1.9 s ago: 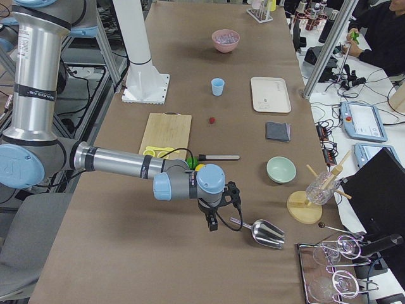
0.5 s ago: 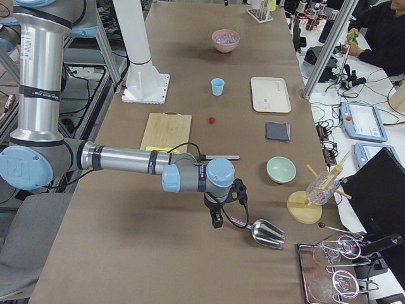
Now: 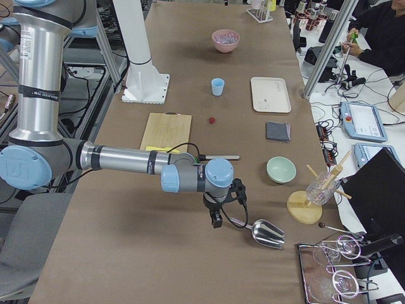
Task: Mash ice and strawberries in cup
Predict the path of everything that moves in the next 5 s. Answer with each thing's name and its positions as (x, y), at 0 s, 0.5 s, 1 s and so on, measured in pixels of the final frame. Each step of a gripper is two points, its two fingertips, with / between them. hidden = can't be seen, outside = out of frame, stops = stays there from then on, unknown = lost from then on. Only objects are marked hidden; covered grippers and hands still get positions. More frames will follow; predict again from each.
robot's left gripper: (227, 2)/(225, 7) (227, 3)/(225, 8) (225, 4)/(223, 9) (225, 4)/(223, 9) (224, 5)/(222, 10) (225, 5)/(224, 10) (226, 12)/(224, 17) (225, 22)/(222, 28) (222, 31)/(218, 37) (219, 36)/(215, 41) (219, 39)/(216, 43)

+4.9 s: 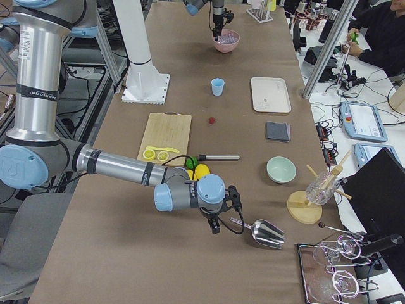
robot's left gripper: (219, 38)/(215, 43) (219, 40)/(216, 44) (220, 41)/(217, 44) (219, 42)/(218, 44) (221, 36)/(220, 37) (225, 38)/(225, 39) (217, 59)/(216, 61) (212, 73)/(212, 74) (214, 79)/(214, 80) (216, 78)/(216, 81) (224, 60)/(223, 66)
robot's right gripper: (207, 206)/(214, 227) (206, 206)/(212, 227) (205, 206)/(211, 227) (205, 205)/(211, 226) (205, 204)/(212, 225) (211, 195)/(218, 216) (215, 188)/(222, 208) (217, 180)/(224, 200) stops

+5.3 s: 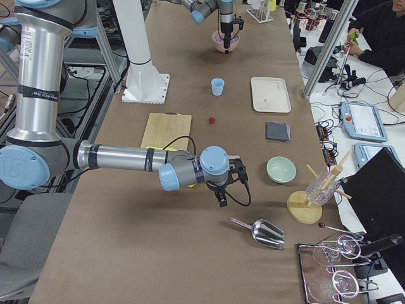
robot's left gripper: (228, 49)/(226, 54) (225, 33)/(226, 39) (221, 31)/(222, 36) (221, 33)/(221, 38) (224, 34)/(222, 40) (226, 40)/(223, 46) (226, 40)/(222, 46) (223, 38)/(226, 43) (222, 39)/(230, 42) (220, 41)/(229, 43) (217, 44)/(226, 46)
robot's right gripper: (215, 181)/(222, 201) (214, 180)/(220, 200) (213, 179)/(219, 200) (212, 180)/(218, 200) (211, 180)/(218, 201) (211, 181)/(217, 201) (211, 181)/(217, 201) (211, 181)/(217, 201) (211, 180)/(217, 200) (210, 179)/(217, 200) (205, 178)/(211, 198)

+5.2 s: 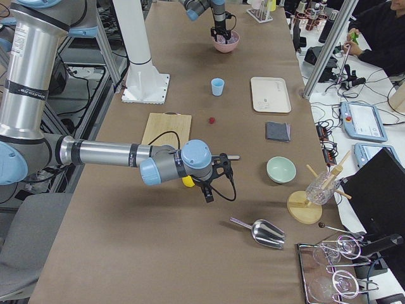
robot's left gripper: (216, 44)/(225, 46) (214, 45)/(222, 47) (215, 46)/(220, 48) (214, 44)/(218, 45) (219, 39)/(222, 41) (223, 45)/(226, 47) (220, 60)/(224, 61) (219, 74)/(223, 76) (217, 79)/(220, 81) (217, 74)/(225, 78) (228, 52)/(236, 55)

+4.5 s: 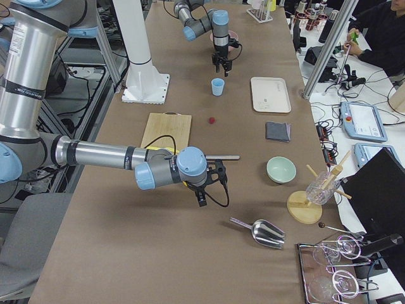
robot's left gripper: (217, 74)/(225, 78) (228, 52)/(236, 55) (225, 40)/(231, 44) (222, 36)/(226, 40) (220, 39)/(225, 43) (216, 44)/(221, 48) (215, 45)/(220, 49) (215, 46)/(219, 51) (216, 48)/(218, 50) (216, 45)/(218, 46) (223, 42)/(225, 43)

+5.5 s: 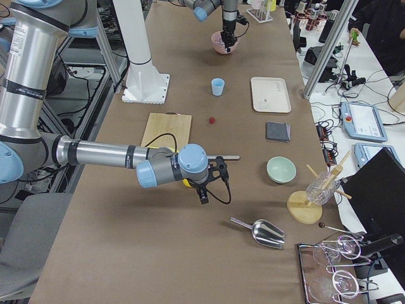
robot's left gripper: (225, 54)/(227, 55) (221, 70)/(222, 72) (218, 79)/(219, 80) (215, 79)/(218, 83) (218, 70)/(224, 76) (223, 50)/(227, 57) (229, 38)/(231, 45) (229, 30)/(230, 38) stops
robot's right gripper: (198, 177)/(204, 198) (198, 177)/(204, 197) (201, 173)/(208, 193) (203, 170)/(209, 190) (210, 153)/(215, 172) (216, 121)/(219, 138) (212, 103)/(214, 118) (209, 109)/(211, 122) (211, 114)/(212, 124) (212, 117)/(213, 125) (211, 119)/(212, 125)

